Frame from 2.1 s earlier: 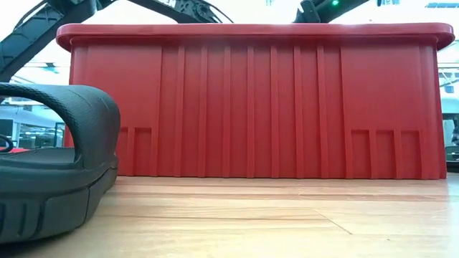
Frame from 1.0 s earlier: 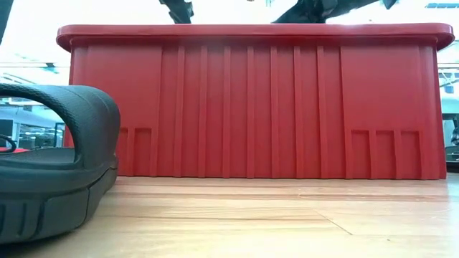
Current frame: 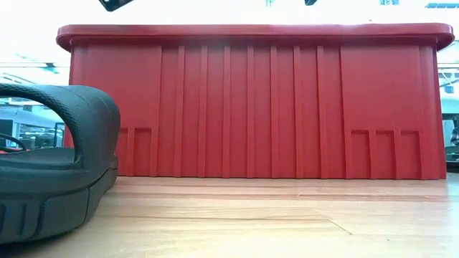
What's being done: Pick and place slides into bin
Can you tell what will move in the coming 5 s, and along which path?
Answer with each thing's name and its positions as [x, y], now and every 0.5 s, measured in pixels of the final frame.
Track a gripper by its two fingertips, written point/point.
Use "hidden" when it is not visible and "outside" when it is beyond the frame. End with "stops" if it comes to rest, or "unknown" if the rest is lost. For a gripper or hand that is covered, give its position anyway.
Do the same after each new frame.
black slide sandal: [50, 168] [50, 168] [50, 169] [50, 167] [63, 139] [97, 74] [130, 10] hidden [201, 26] hidden hidden
left gripper: outside outside outside [42, 148]/[7, 146] [44, 145]/[22, 145] outside outside outside [195, 30]/[181, 33] [199, 47]/[186, 50] [204, 67]/[191, 69]

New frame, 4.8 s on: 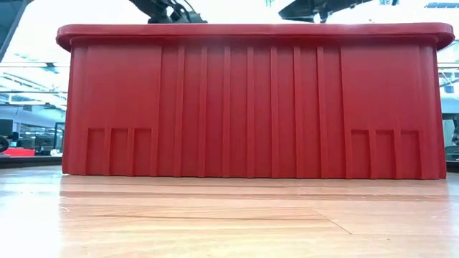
red plastic bin: [255, 100] [255, 100] [255, 100] [255, 100] [257, 96] [257, 94] [257, 94] [257, 92] [257, 90] stops
left gripper: [202, 61]/[189, 63] [207, 74]/[194, 77] [210, 86]/[197, 88] [212, 91]/[199, 93] outside outside outside outside outside outside outside
right gripper: [278, 13]/[283, 19] [273, 28]/[278, 33] [270, 38]/[275, 42] [270, 39]/[275, 43] [270, 39]/[275, 43] [270, 39]/[275, 43] [270, 39]/[275, 43] [270, 39]/[275, 43] outside outside outside

